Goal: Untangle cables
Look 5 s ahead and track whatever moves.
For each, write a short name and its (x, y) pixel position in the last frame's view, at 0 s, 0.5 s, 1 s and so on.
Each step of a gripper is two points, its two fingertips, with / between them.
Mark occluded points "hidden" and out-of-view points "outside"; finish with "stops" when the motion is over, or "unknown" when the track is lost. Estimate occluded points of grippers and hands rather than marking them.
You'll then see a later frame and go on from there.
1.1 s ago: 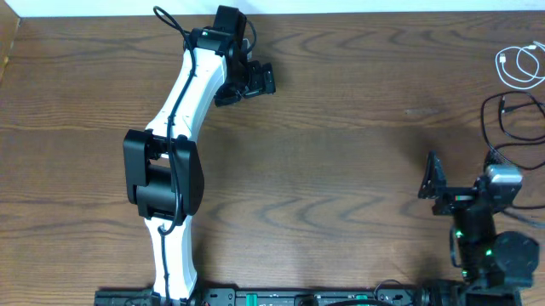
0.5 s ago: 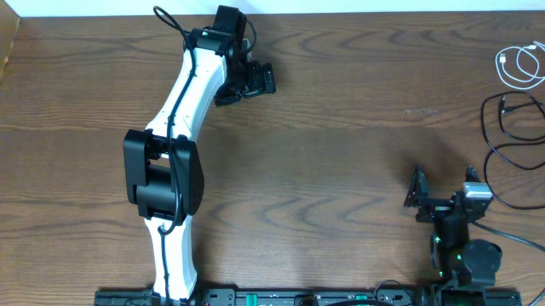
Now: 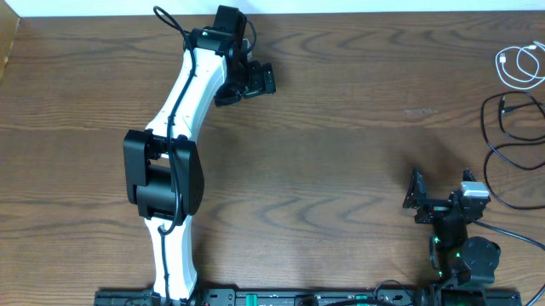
robot's left gripper: (237, 98)/(273, 90) (224, 95)/(261, 91) (218, 80)/(255, 78) (203, 46)/(247, 42) (194, 87)/(238, 82) (194, 115)/(235, 107) (195, 130)/(235, 123) (193, 136)/(234, 131) (173, 133)/(217, 130) (154, 162)/(200, 165) (150, 174)/(196, 175)

